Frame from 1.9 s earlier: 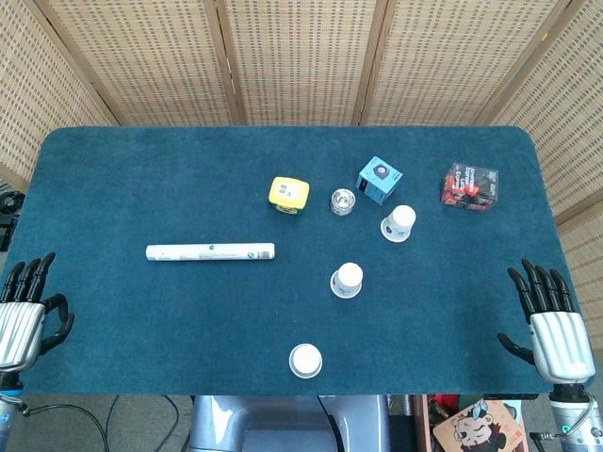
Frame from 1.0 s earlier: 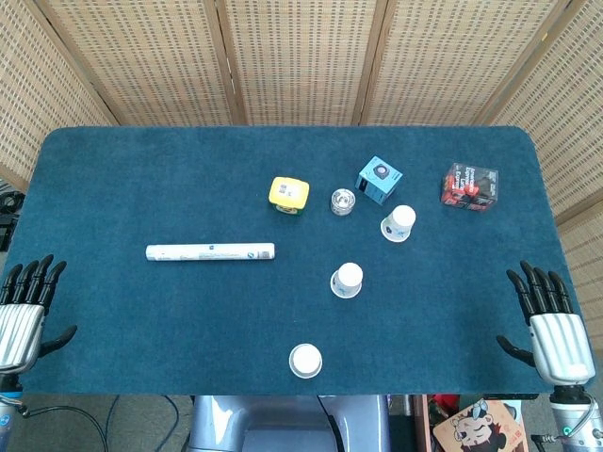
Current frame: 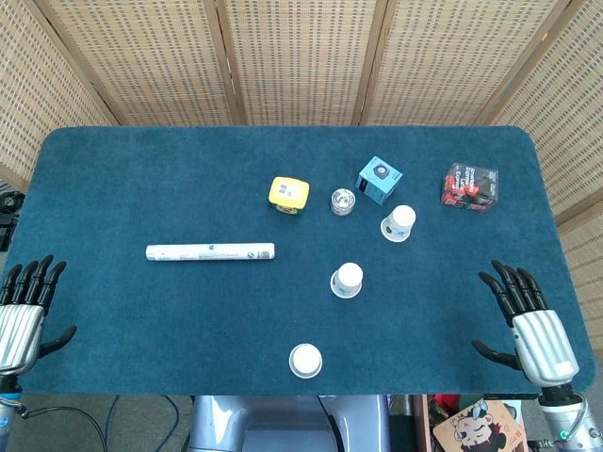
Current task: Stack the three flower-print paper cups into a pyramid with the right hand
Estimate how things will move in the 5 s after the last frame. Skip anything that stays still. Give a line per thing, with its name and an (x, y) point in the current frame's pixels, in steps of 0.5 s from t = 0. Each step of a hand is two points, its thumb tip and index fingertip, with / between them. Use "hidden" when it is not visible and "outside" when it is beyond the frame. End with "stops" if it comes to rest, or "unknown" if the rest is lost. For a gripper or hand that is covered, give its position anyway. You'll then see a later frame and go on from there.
white flower-print paper cup: (305, 361) (305, 361) (305, 361) (305, 361) (305, 361) (305, 361) (305, 361) (305, 361) (306, 360) (308, 361) (319, 345)
left robot hand: (75, 327)/(64, 263) (77, 328)/(68, 263) (81, 328)/(74, 264) (83, 328)/(77, 264) (85, 329)/(79, 265) (86, 329)/(80, 265) (86, 329)/(80, 265) (87, 329)/(82, 265) stops
right robot hand: (473, 342)/(480, 273) (416, 315)/(414, 249) (373, 342)/(358, 280) (356, 363)/(336, 306) (340, 379)/(316, 328) (324, 386)/(302, 339) (314, 385)/(293, 339) (307, 381)/(288, 340) (308, 376)/(292, 340) (311, 376)/(301, 346) (322, 362)/(312, 332)

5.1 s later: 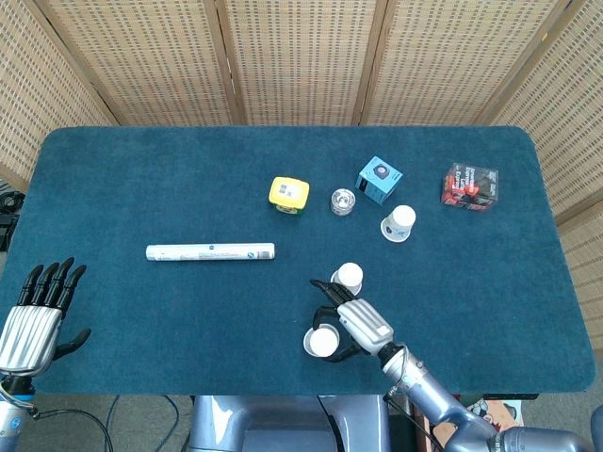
white flower-print paper cup: (321, 341) (358, 308) (389, 288) (395, 281) (389, 281) (387, 282) stops
left robot hand: (89, 330)/(85, 266) (89, 331)/(85, 267) (92, 332)/(88, 269) (93, 332)/(90, 269) (94, 333)/(92, 270) (95, 334)/(93, 271) (96, 334)/(94, 271) (96, 334)/(94, 271) (96, 334)/(94, 271) (96, 335)/(94, 272) (100, 336)/(101, 274)
right robot hand: (325, 359)/(315, 328) (361, 328)/(354, 294) (388, 305)/(388, 273) (393, 295)/(396, 265) (387, 293)/(390, 265) (385, 293)/(388, 265) (382, 294)/(385, 264) (385, 296)/(387, 259) (398, 299)/(400, 249) (408, 281)/(411, 227) (422, 243)/(426, 191)

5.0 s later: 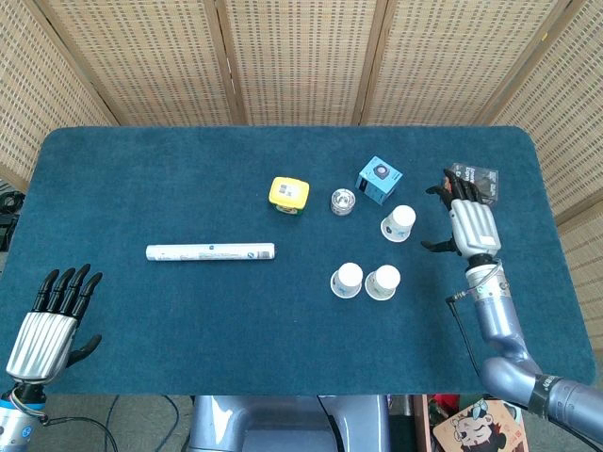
white flower-print paper cup: (398, 223) (398, 223) (398, 223) (398, 223) (397, 224) (396, 225) (390, 229) (389, 229) (386, 228) (387, 247) (390, 264)
left robot hand: (100, 336)/(101, 274) (103, 334)/(104, 273) (103, 334)/(104, 272) (106, 332)/(109, 272) (108, 333)/(113, 272) (111, 333)/(116, 273) (112, 333)/(117, 273) (111, 333)/(116, 273) (113, 336)/(118, 276) stops
right robot hand: (422, 243)/(426, 191) (417, 238)/(420, 189) (417, 237)/(417, 189) (413, 236)/(414, 191) (406, 235)/(407, 197) (404, 235)/(406, 206) (395, 239)/(397, 209) (393, 239)/(396, 211) (390, 241)/(391, 210) (392, 261)/(393, 229) (396, 278)/(396, 246)

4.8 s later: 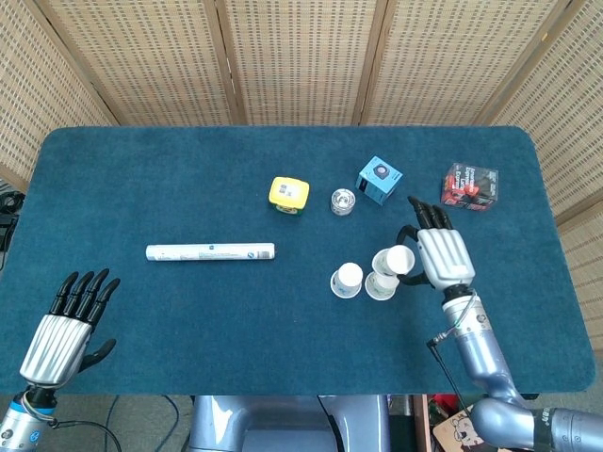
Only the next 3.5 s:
white flower-print paper cup: (393, 262) (386, 267) (379, 272) (372, 273) stops
right robot hand: (399, 277)/(399, 244) (392, 281)/(391, 250) (383, 285)/(383, 254) (378, 287)/(375, 255) (376, 286)/(370, 239) (396, 287)/(389, 229) (437, 316)/(434, 255) (473, 346)/(475, 282)

